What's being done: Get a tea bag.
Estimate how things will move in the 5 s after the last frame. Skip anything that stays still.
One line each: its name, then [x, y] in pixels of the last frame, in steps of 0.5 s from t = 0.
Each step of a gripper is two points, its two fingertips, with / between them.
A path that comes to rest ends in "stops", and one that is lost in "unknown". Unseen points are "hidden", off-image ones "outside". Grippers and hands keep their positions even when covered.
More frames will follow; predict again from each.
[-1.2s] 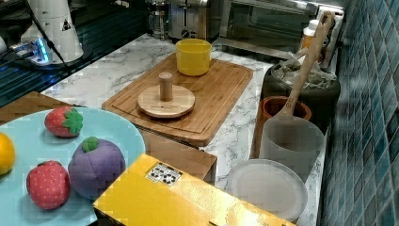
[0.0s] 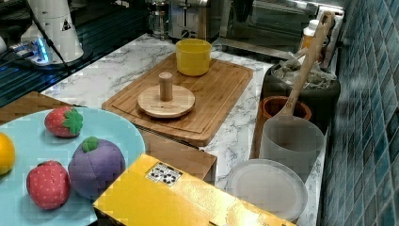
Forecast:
tea bag: [294, 61] [294, 61] [294, 61] [294, 61] [294, 61] [293, 63] [295, 57] [298, 40] [295, 15] hidden hidden
black robot gripper: [240, 21]/[245, 20] [254, 25]/[272, 21] [267, 28]/[299, 22] [289, 38]/[326, 31] [276, 61]/[314, 53] [291, 60]/[308, 57] [301, 53]/[306, 52] [305, 36]/[310, 35] [307, 26]/[312, 24] outside outside

